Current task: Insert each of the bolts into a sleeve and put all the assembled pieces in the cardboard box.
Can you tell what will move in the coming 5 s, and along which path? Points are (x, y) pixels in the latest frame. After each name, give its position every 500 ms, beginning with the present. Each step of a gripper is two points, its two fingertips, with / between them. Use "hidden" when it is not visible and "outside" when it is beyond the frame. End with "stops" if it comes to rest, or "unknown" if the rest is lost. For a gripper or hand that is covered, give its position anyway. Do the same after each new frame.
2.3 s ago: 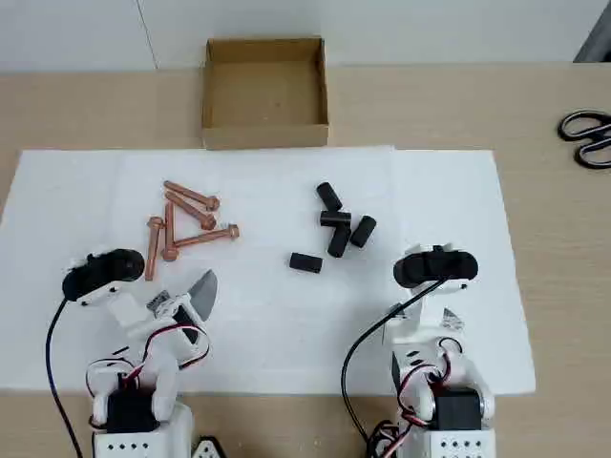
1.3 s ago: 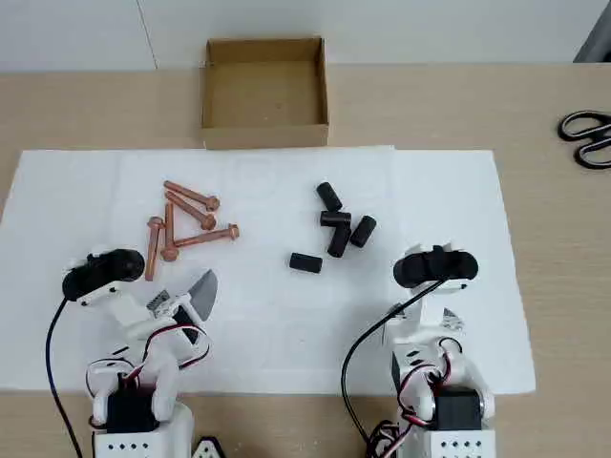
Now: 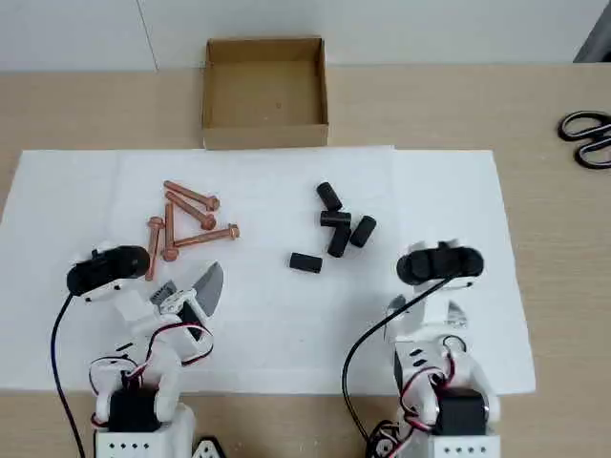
black sleeve: (363, 231) (363, 231) (363, 231) (363, 231) (363, 231) (363, 231) (363, 231) (362, 231) (369, 232) (376, 231) (385, 224)
left gripper: (172, 280)/(218, 262) (88, 239)/(154, 218) (71, 224)/(139, 205) (98, 218)/(161, 208) (121, 218)/(180, 214) stops
right gripper: (400, 295)/(451, 301) (445, 241)/(503, 242) (481, 181)/(542, 191) (454, 197)/(513, 206) (406, 242)/(454, 241) (379, 247)/(419, 242) (356, 236)/(394, 231) (348, 231)/(381, 230) (357, 228)/(382, 232) (366, 223)/(387, 229) (374, 216)/(396, 221)

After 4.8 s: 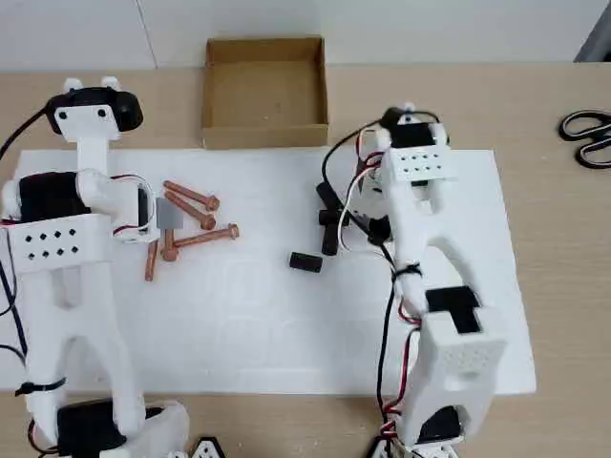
copper bolt: (153, 247) (153, 247) (153, 247) (153, 247) (153, 247) (152, 246) (150, 244) (141, 236) (132, 228) (124, 211) (151, 202)
black sleeve: (379, 229) (393, 218) (402, 211) (402, 211) (403, 211) (403, 212) (403, 213) hidden hidden (436, 211) (400, 241)
left gripper: (122, 219)/(181, 215) (121, 227)/(175, 219) (122, 234)/(170, 225) (126, 238)/(166, 232) (131, 242)/(163, 239) (139, 241)/(161, 239) (144, 238)/(158, 238) (135, 228)/(148, 228) (125, 218)/(138, 218) (115, 205)/(133, 206) (142, 201)/(163, 200)
right gripper: (368, 219)/(390, 225) (382, 210)/(405, 214) (391, 204)/(414, 207) (391, 204)/(415, 207) (391, 204)/(415, 207) (391, 205)/(415, 208) (393, 204)/(417, 207) (401, 196)/(425, 199) (408, 188)/(432, 191) (419, 202)/(445, 203) (389, 240)/(413, 235)

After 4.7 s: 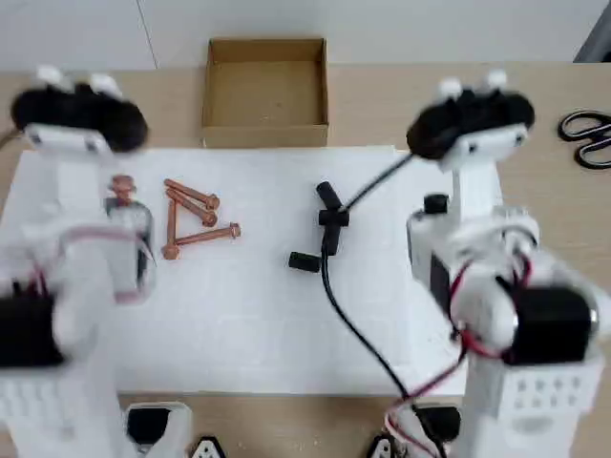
copper bolt: (122, 201) (171, 203) (225, 202) (279, 200) (288, 205) (291, 206) (291, 207) (294, 213) (297, 225) (300, 239) (303, 245)
black sleeve: (436, 211) (375, 261) (343, 264) (311, 267) (312, 268) (312, 268) (312, 268) (312, 268) (312, 268) hidden hidden
left gripper: (111, 199)/(133, 201) (162, 202)/(183, 198) (217, 201)/(237, 197) (271, 199)/(291, 196) (279, 204)/(300, 200) (282, 204)/(304, 202) (283, 204)/(304, 202) (286, 210)/(307, 209) (290, 224)/(311, 223) (293, 238)/(314, 238) (296, 244)/(317, 246)
right gripper: (424, 214)/(451, 213) (366, 258)/(388, 250) (334, 265)/(356, 255) (303, 272)/(324, 260) stops

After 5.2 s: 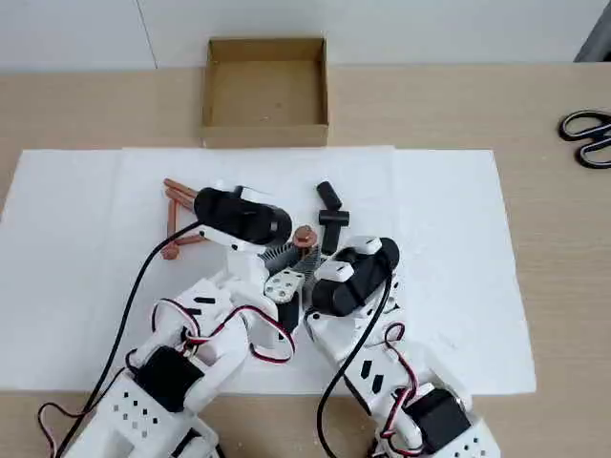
copper bolt: (305, 246) (306, 261) (349, 262) hidden hidden hidden hidden (292, 107) stops
left gripper: (297, 245)/(318, 247) (289, 236)/(328, 244) (134, 217)/(184, 214) (108, 245)/(160, 242) (116, 260)/(167, 261) stops
right gripper: (305, 274)/(325, 262) (304, 274)/(325, 262) (341, 265)/(363, 255) (361, 180)/(383, 173) (323, 90)/(343, 83) (293, 91)/(312, 84) (286, 106)/(309, 97) (290, 99)/(328, 85) (314, 105)/(350, 94) (324, 157)/(363, 145) (324, 212)/(364, 197)

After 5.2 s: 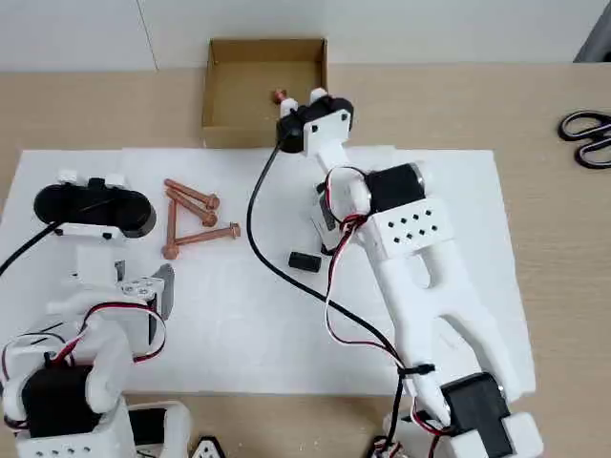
black sleeve: (305, 262) hidden hidden hidden hidden hidden (396, 256) (393, 257) (390, 258) (388, 253) (390, 240)
black sleeve: (330, 239) hidden hidden hidden hidden hidden (347, 241) stops
right gripper: (322, 234)/(362, 218) (314, 249)/(346, 228) (307, 265)/(330, 239) (307, 277)/(323, 247) (336, 274)/(350, 244) (366, 271)/(377, 241) (389, 268)/(397, 239) (388, 268)/(393, 243) (387, 268)/(388, 246) (387, 263)/(386, 243) (389, 251)/(389, 230)

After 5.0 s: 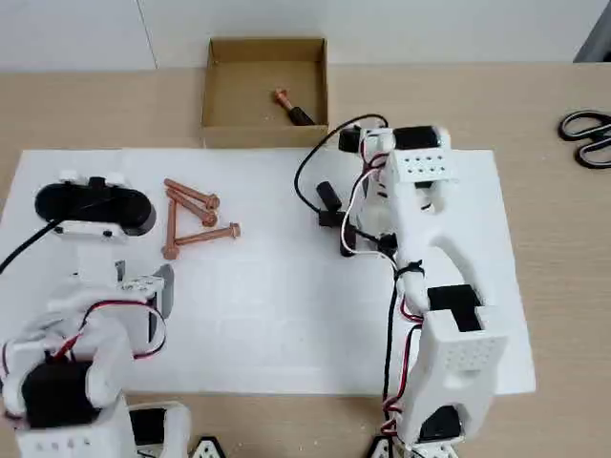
copper bolt: (171, 231) (171, 231) (171, 231) (171, 231) (171, 231) (171, 231) (170, 231) (169, 231) (155, 221) (143, 206) hidden
left gripper: (120, 261)/(169, 264) (128, 225)/(177, 228) (137, 205)/(183, 211) (141, 215)/(176, 228) (142, 219)/(169, 229) (147, 216)/(175, 226) (155, 220)/(178, 227) (160, 224)/(180, 228) (150, 212)/(163, 217) (154, 214)/(164, 221) (178, 238)/(181, 249)

